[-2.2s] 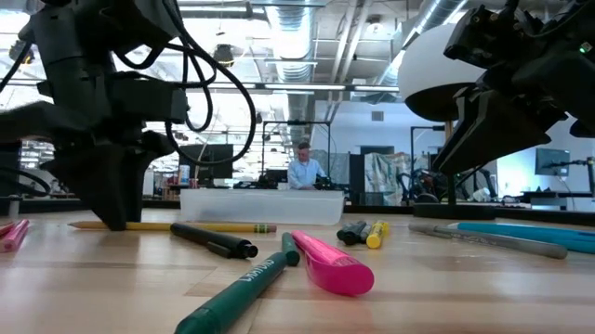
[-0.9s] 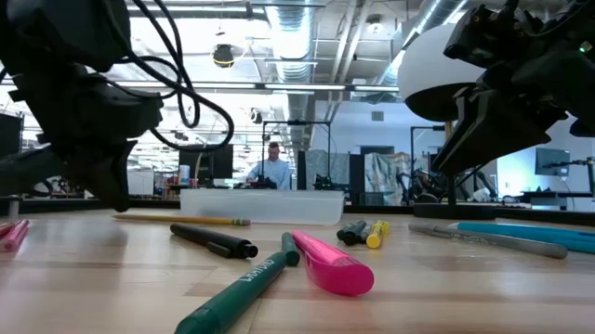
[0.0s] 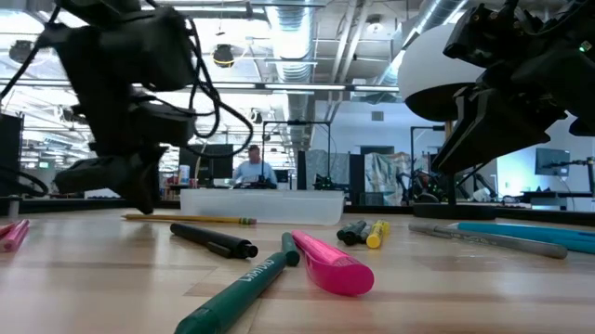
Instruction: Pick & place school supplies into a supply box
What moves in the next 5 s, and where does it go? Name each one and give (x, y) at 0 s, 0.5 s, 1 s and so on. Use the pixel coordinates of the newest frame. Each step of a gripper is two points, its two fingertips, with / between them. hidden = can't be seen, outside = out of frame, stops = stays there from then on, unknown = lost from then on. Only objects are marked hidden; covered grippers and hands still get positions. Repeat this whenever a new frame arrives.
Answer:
yellow pencil: (189, 219) (189, 219) (189, 219) (188, 220) (176, 222) (172, 224) (188, 224) (202, 222) (216, 220) stops
robot's left gripper: (157, 205)/(150, 214) (162, 224)/(148, 231) (157, 230)/(144, 232) (147, 233)/(136, 235) (129, 238)/(113, 240) (109, 239)/(107, 239) (131, 219)/(130, 220) (138, 218)/(138, 218) (166, 215)/(158, 227) (171, 223)/(159, 236) (169, 229)/(155, 235)

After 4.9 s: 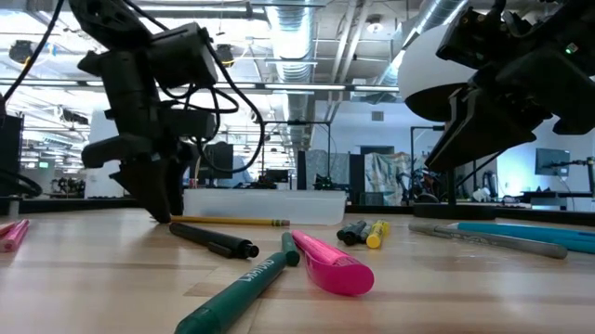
yellow pencil: (218, 220) (218, 220) (208, 222) (198, 224) (202, 226) (206, 227) (186, 226) (166, 225) stops
robot's left gripper: (170, 227)/(157, 235) (161, 232)/(145, 237) (141, 236)/(120, 242) (141, 225)/(118, 233) (143, 224)/(128, 229) (108, 247)/(106, 248) (76, 246)/(74, 247) (63, 228)/(42, 230) (115, 209)/(100, 215) (164, 226)/(152, 234) (176, 227)/(160, 236)
robot's right gripper: (433, 170)/(428, 167) (433, 170)/(428, 167) (433, 170)/(428, 167) (433, 170)/(428, 167) (433, 170)/(428, 167) (432, 168)/(427, 166) (432, 169)/(427, 166) (432, 169)/(427, 166) (423, 158)/(419, 157) (404, 122)/(397, 124) (404, 121)/(397, 124)

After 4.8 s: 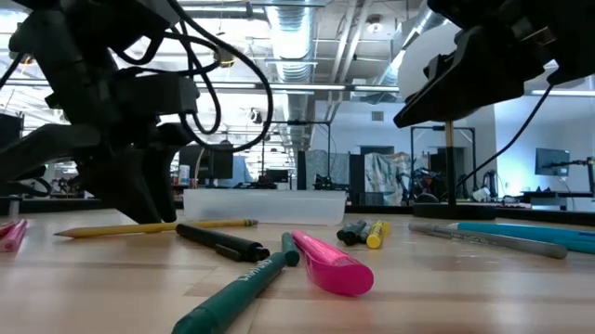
yellow pencil: (156, 227) (171, 228) (186, 228) (191, 228) (181, 229) (171, 229) (168, 229) (170, 228) (186, 223) (207, 191) (248, 143)
robot's left gripper: (168, 233)/(153, 242) (216, 211)/(207, 220) (239, 224)/(229, 233) (220, 228)/(211, 237) (183, 225)/(173, 237) (186, 221)/(176, 233) (188, 221)/(178, 233) (188, 221)/(179, 232) (204, 197)/(199, 209) (209, 140)/(211, 152) (177, 88)/(180, 95)
robot's right gripper: (404, 121)/(397, 124) (404, 121)/(397, 124) (376, 150)/(367, 147) (289, 185)/(286, 178) (284, 210)/(283, 205) (273, 199)/(271, 195) (264, 233)/(265, 227) (285, 244)/(284, 243) (295, 228)/(295, 228) (300, 198)/(300, 198) (323, 150)/(323, 150)

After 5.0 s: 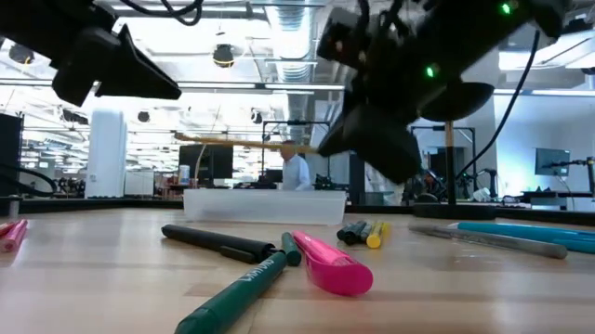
yellow pencil: (248, 143) (273, 182) (271, 186) (270, 195) (269, 204) (268, 212) stops
pink pencil: (16, 235) (16, 235) (16, 235) (16, 235) (16, 235) (16, 235) (16, 235) (16, 234) (23, 232) (63, 230) (113, 223)
robot's left gripper: (177, 88)/(180, 95) (168, 110)/(169, 116) (163, 118)/(164, 124) (125, 156)/(112, 166) (57, 194)/(26, 203) (58, 192)/(19, 199) (51, 191)/(2, 194) (37, 237)/outside (38, 243)/(7, 251) (89, 248)/(86, 250) (140, 218)/(139, 219)
robot's right gripper: (323, 150)/(323, 150) (328, 181)/(328, 181) (319, 182)/(320, 181) (318, 179)/(321, 174) (324, 156)/(324, 147) (328, 151)/(328, 141) (337, 147)/(335, 137) (338, 146)/(336, 136) (338, 146)/(337, 137) (341, 145)/(340, 136) (348, 148)/(345, 138)

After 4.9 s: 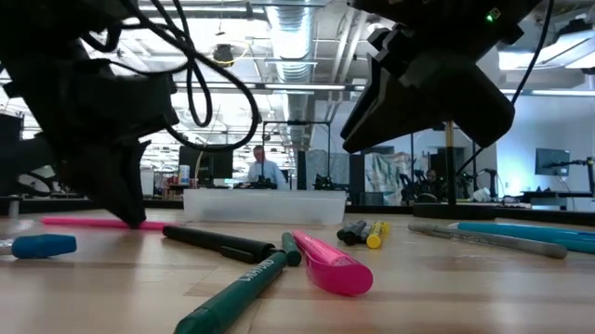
pink pencil: (113, 224) (112, 223) (112, 223) (111, 223) (109, 223) (109, 223) (119, 223) (133, 224) (146, 224) (160, 224) (164, 225)
robot's left gripper: (137, 226)/(137, 226) (143, 211)/(143, 211) (133, 219)/(111, 230) (88, 246)/(66, 251) (92, 246)/(80, 249) (96, 246)/(91, 247) (97, 241)/(97, 242) (139, 225)/(139, 226) (155, 210)/(155, 210) (165, 232)/(149, 238) (168, 243)/(153, 250)
robot's right gripper: (347, 148)/(345, 138) (354, 153)/(352, 143) (361, 157)/(358, 147) (370, 158)/(366, 147) (375, 160)/(371, 149) stops

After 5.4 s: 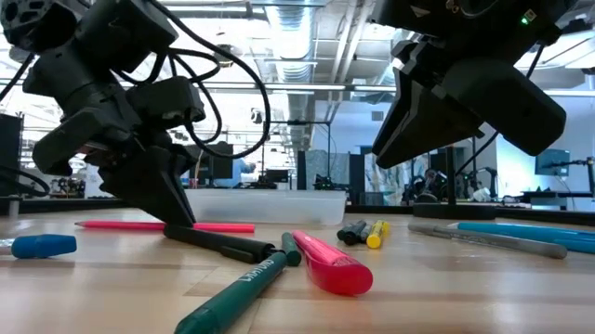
pink pencil: (165, 225) (173, 226) (180, 226) (162, 228) (155, 228) (147, 228) (138, 228) (142, 228) (149, 228) (143, 229) (137, 230)
robot's left gripper: (175, 254)/(173, 255) (194, 239)/(194, 239) (213, 221)/(213, 221) (183, 239)/(181, 240) (160, 247)/(157, 249) (148, 250)/(147, 250) (144, 251)/(143, 252) (153, 245)/(153, 245) (171, 228)/(171, 228) (146, 249)/(143, 250) (132, 225)/(122, 230)

